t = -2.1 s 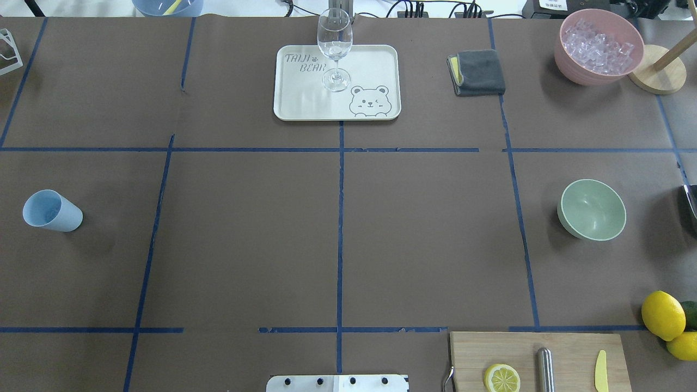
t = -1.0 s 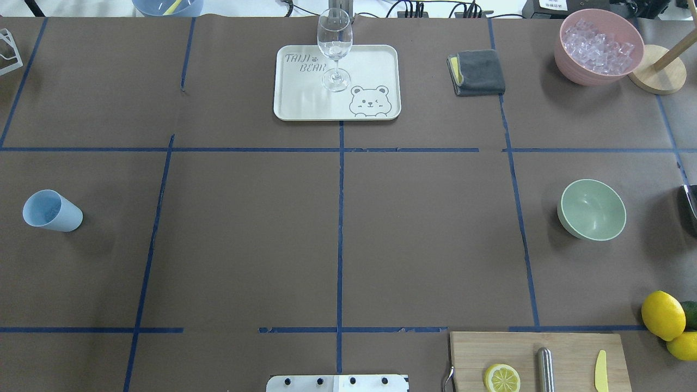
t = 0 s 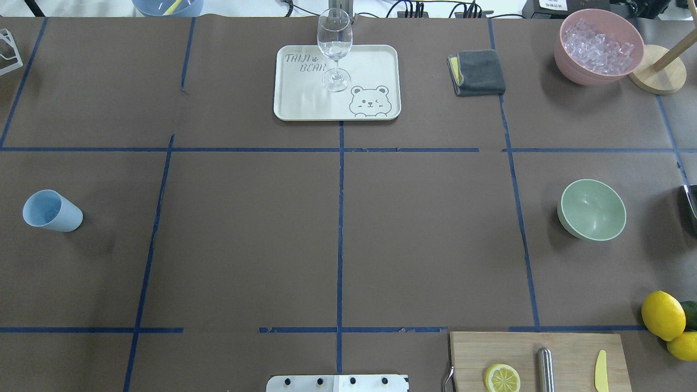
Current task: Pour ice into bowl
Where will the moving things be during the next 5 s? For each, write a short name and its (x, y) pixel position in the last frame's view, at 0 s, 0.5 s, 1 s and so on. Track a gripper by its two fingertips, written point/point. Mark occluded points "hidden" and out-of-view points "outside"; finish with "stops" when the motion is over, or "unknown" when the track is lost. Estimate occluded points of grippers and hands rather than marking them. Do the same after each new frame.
green bowl: (591, 210) (591, 210) (591, 210) (591, 210) (591, 210) (591, 210) (587, 210) (552, 204) (498, 193) (442, 185) (365, 195)
robot's right gripper: outside outside outside (677, 204)/outside (626, 217)/(662, 215) (592, 215)/(626, 215) (589, 209)/(603, 209) (592, 206)/(597, 206) (562, 189)/(565, 190) (455, 197)/(458, 198) (351, 219)/(354, 220)

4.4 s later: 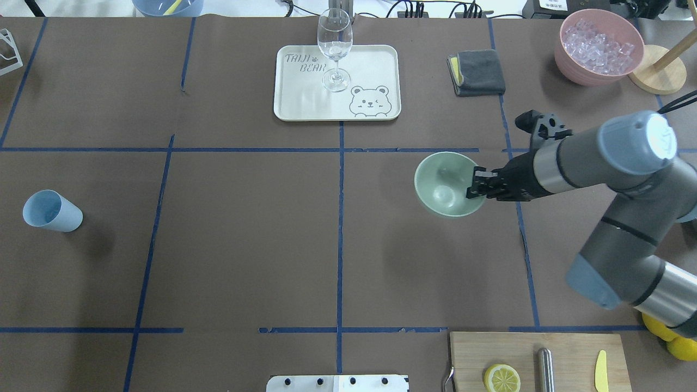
green bowl: (450, 184) (373, 194) (298, 204) (280, 210) (283, 215) stops
robot's left gripper: outside outside outside outside outside outside outside outside outside/(26, 218) (20, 242)/(61, 235) (26, 236)/(66, 230)
robot's right gripper: (467, 194)/(470, 195) (358, 220)/(361, 221) (312, 219)/(315, 220) (307, 221)/(310, 223) (296, 216)/(322, 228) (320, 199)/(358, 220) (414, 176)/(452, 198) (450, 177)/(488, 196) stops

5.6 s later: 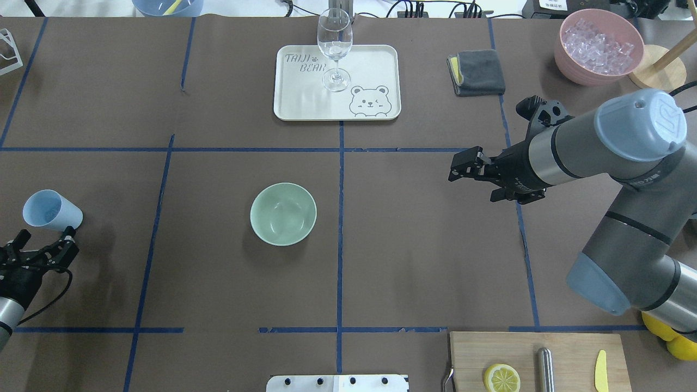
light blue cup: (52, 211) (52, 211) (52, 211) (52, 209) (53, 205) (57, 196) (79, 181) (122, 172) (179, 174) (236, 175) (249, 182)
robot's left gripper: (31, 232)/(73, 229) (39, 227)/(81, 225) (35, 215)/(78, 212) (40, 204)/(82, 200) (46, 197)/(78, 194) (49, 185)/(80, 185) (82, 169)/(114, 172) (137, 151)/(170, 158) (198, 145)/(230, 161) (234, 154)/(255, 177) (249, 163)/(261, 188)
robot's right gripper: (451, 178)/(490, 196) (451, 177)/(489, 196) (451, 178)/(489, 196) (450, 180)/(488, 198) (449, 180)/(487, 199) (448, 180)/(486, 199) (449, 181)/(487, 200) (456, 181)/(495, 199) (463, 179)/(501, 198) (467, 177)/(505, 196) (467, 175)/(505, 195)

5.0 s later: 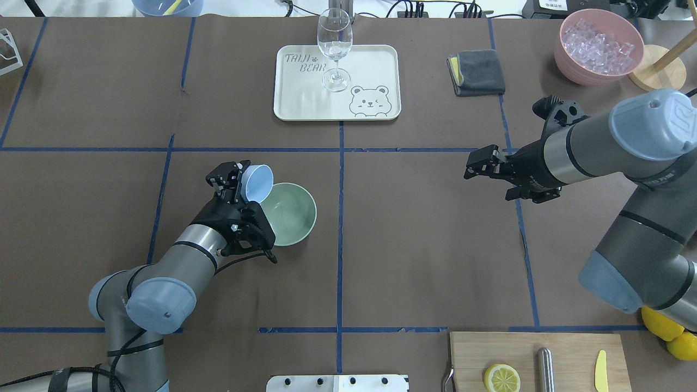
light blue cup: (249, 182) (248, 182) (244, 174) (246, 172) (246, 175) (242, 176) (210, 184) (142, 195) (81, 195) (55, 201) (53, 206)
robot's left gripper: (249, 163)/(260, 189) (254, 163)/(256, 189) (258, 156)/(252, 179) (262, 156)/(248, 179) (263, 162)/(248, 184) (254, 158)/(247, 184) (207, 164)/(224, 190) (131, 181)/(162, 197) (72, 187)/(106, 192) (45, 196)/(77, 193) (32, 199)/(63, 197)

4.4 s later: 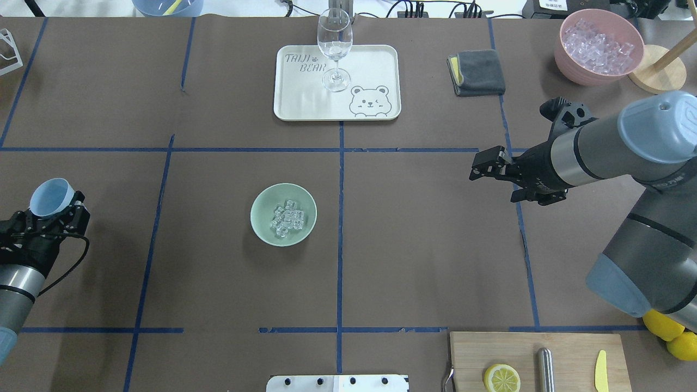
light blue cup: (56, 200) (53, 205) (51, 211) (49, 215) (50, 218) (51, 221) (52, 226) stops
robot's left gripper: (49, 195)/(80, 193) (31, 198)/(63, 196) (39, 207)/(70, 204) (43, 210)/(74, 208) (44, 212)/(75, 210) (41, 220)/(83, 217) (36, 233)/(79, 234) (40, 249)/(82, 253) (37, 262)/(77, 273) (5, 265)/(45, 282) outside

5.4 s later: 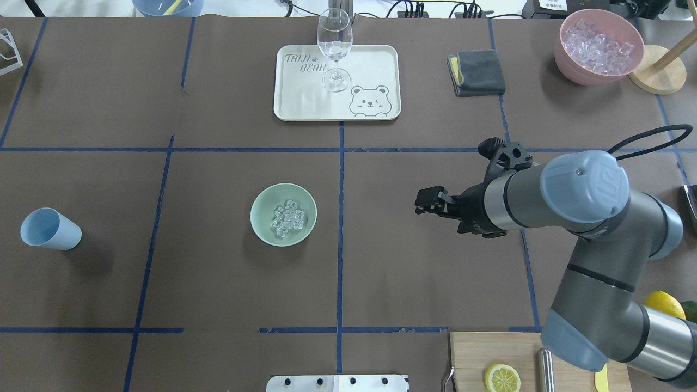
green bowl: (283, 215) (283, 215) (283, 215) (283, 215) (283, 215) (283, 215) (281, 214) (279, 212) (305, 201) (358, 199) (471, 210)
clear ice cubes: (288, 219) (288, 219) (288, 219) (288, 219) (288, 219) (288, 219) (285, 218) (282, 217) (305, 208) (355, 207) (463, 217)
robot's right gripper: (419, 209)/(458, 227) (353, 221)/(393, 240) (312, 217)/(351, 236) (300, 208)/(336, 226) (302, 215)/(336, 225) (304, 217)/(330, 224) (300, 217)/(322, 223) (306, 220)/(310, 221) (324, 210)/(326, 211) (418, 209)/(420, 210) (513, 216)/(515, 216)

